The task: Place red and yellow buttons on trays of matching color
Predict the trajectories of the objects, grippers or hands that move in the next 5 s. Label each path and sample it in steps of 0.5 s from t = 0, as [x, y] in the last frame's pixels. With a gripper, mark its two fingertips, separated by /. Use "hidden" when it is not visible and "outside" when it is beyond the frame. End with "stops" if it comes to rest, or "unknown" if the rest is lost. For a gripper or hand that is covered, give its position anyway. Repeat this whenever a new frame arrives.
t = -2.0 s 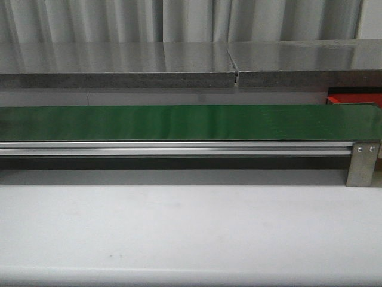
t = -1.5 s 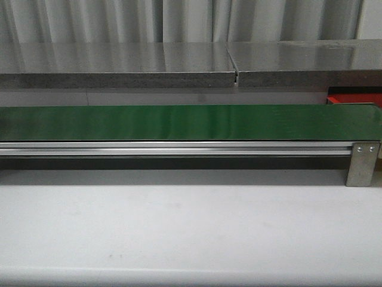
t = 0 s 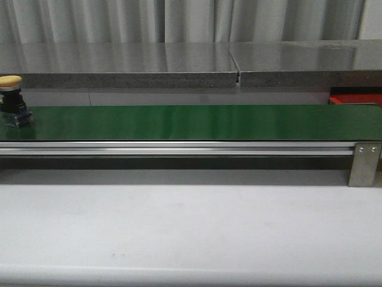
yellow push button: [14, 101] [25, 101] [38, 101] [48, 101] [60, 101] [72, 101] [84, 101] [95, 101] [109, 101] [124, 101] [138, 101]

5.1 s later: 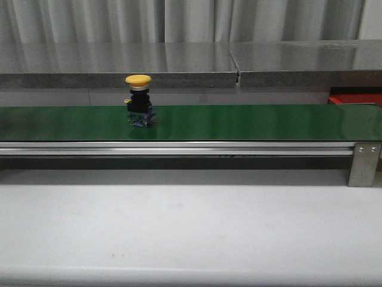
yellow push button: [140, 101] [152, 101] [165, 101] [177, 101] [189, 100] [201, 100] [215, 100] [227, 100] [239, 100] [248, 100] [346, 54]
red push button: hidden hidden [2, 109] [6, 103] [14, 103] [26, 103] [39, 103] [51, 103] [64, 103] [78, 102] [90, 102]
robot's right gripper: outside outside outside outside outside outside [339, 81]/[375, 75] [250, 81]/[279, 77] [232, 87]/[259, 83] [237, 92]/[253, 90] [331, 42]/[349, 42]

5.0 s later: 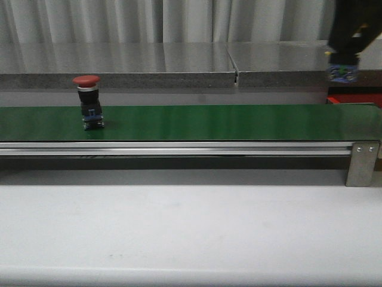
red push button: [90, 102] [102, 102] [115, 102] [128, 102] [141, 102] [153, 102] [168, 102] [181, 102] [194, 102] [207, 102] [227, 91]
robot's right gripper: [331, 42]/[349, 42] outside outside outside outside outside [331, 66]/[365, 64] [217, 94]/[246, 89] [184, 84]/[213, 80] [185, 89]/[211, 86] [197, 90]/[215, 88]

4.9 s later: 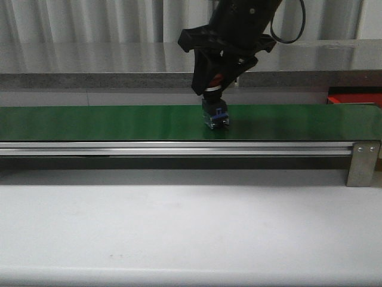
red push button: [215, 102] [276, 49] hidden hidden hidden hidden hidden hidden hidden hidden hidden
robot's right gripper: [194, 90]/[212, 87] [257, 29]/[276, 30] outside outside outside outside outside outside outside outside outside

